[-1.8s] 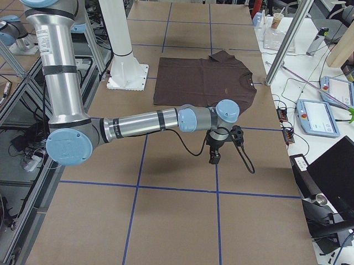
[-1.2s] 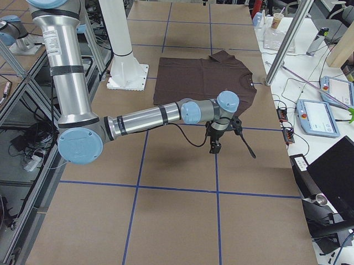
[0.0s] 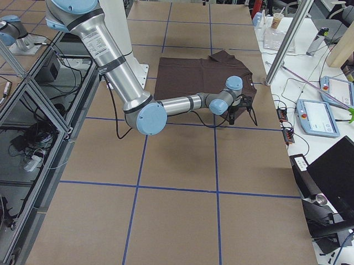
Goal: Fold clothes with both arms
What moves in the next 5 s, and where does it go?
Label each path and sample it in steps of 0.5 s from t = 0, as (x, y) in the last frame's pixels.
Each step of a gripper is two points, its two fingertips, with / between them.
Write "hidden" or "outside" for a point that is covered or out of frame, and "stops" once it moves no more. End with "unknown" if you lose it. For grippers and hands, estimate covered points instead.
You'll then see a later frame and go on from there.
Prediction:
robot's left gripper: (207, 2)/(204, 6) (207, 3)/(204, 6) (207, 3)/(203, 6) (207, 3)/(203, 6) (207, 3)/(203, 6) (206, 3)/(203, 6) (208, 13)/(205, 16) (214, 32)/(213, 36) (220, 44)/(220, 49) (221, 49)/(221, 53) (223, 50)/(223, 54)
robot's right gripper: (232, 113)/(231, 124) (232, 116)/(232, 124) (231, 119)/(231, 123) (232, 116)/(232, 116) (233, 105)/(233, 105) (232, 89)/(232, 90) (230, 82)/(229, 86) (221, 75)/(219, 86) (212, 79)/(209, 91) stops

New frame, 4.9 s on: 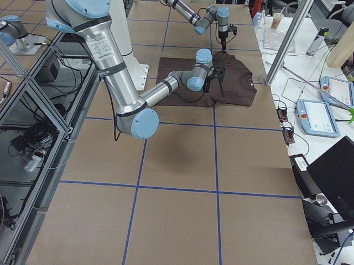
robot's left gripper: (222, 50)/(223, 54) (223, 52)/(223, 52) (226, 52)/(226, 53) (222, 63)/(223, 63) (222, 67)/(222, 67) (220, 64)/(222, 66) (206, 55)/(208, 57) stops
robot's right gripper: (210, 80)/(208, 92) (210, 81)/(207, 93) (210, 81)/(207, 93) (210, 81)/(207, 93) (210, 82)/(207, 94) (208, 80)/(204, 92) (181, 81)/(176, 92) (159, 97)/(153, 104) (155, 102)/(151, 106) stops

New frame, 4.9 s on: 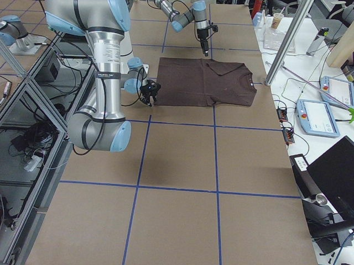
robot's left gripper: (204, 55)/(206, 57) (204, 54)/(206, 57) (203, 55)/(205, 57) (180, 56)/(182, 59) (165, 55)/(168, 59) (160, 56)/(163, 59) (159, 57)/(161, 60) stops
robot's right gripper: (155, 101)/(151, 106) (156, 102)/(154, 105) (156, 103)/(156, 103) (157, 100)/(156, 100) stops

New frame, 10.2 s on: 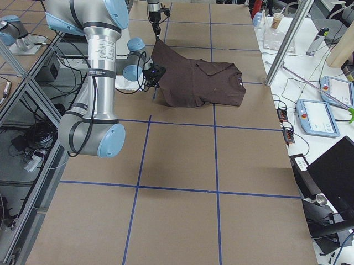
dark brown T-shirt: (196, 79) (204, 80) (212, 81) (216, 81) (217, 82) (217, 82) (217, 82) (217, 82) (217, 82) (214, 82) (211, 82)
robot's left gripper: (158, 41)/(159, 41) (190, 45)/(190, 45) (213, 48)/(213, 48) (220, 48)/(220, 48) (223, 51)/(223, 51) stops
robot's right gripper: (159, 87)/(159, 87) (188, 84)/(188, 84) (216, 92)/(216, 92) (232, 94)/(232, 95) (234, 96)/(233, 96) (230, 92)/(225, 97) (209, 92)/(204, 98) (200, 96)/(195, 102) (199, 100)/(194, 106) (197, 104)/(196, 105) (187, 98)/(187, 98)

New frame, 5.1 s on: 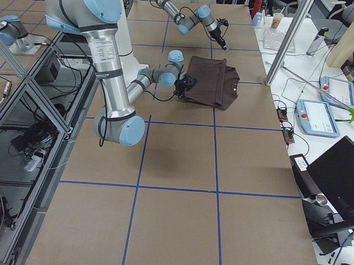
dark brown T-shirt: (211, 82) (194, 86) (178, 90) (170, 92) (170, 92) (170, 92) (170, 92) (170, 92) (175, 90) (184, 85) (189, 83)
robot's left gripper: (223, 49)/(225, 50) (215, 48)/(216, 49) (203, 48)/(205, 49) (191, 52)/(193, 53) (180, 58)/(183, 60) (176, 61)/(179, 63) (176, 62)/(179, 65) (176, 63)/(178, 65) (177, 63)/(177, 63) (193, 57)/(193, 57) (222, 57)/(222, 58)
robot's right gripper: (183, 97)/(182, 97) (154, 93)/(153, 93) (135, 91)/(135, 91) (143, 84)/(137, 89) (173, 76)/(162, 85) (182, 76)/(172, 85) (182, 77)/(172, 86) (182, 77)/(172, 86) (183, 78)/(172, 87) (184, 76)/(173, 85) (185, 76)/(174, 85)

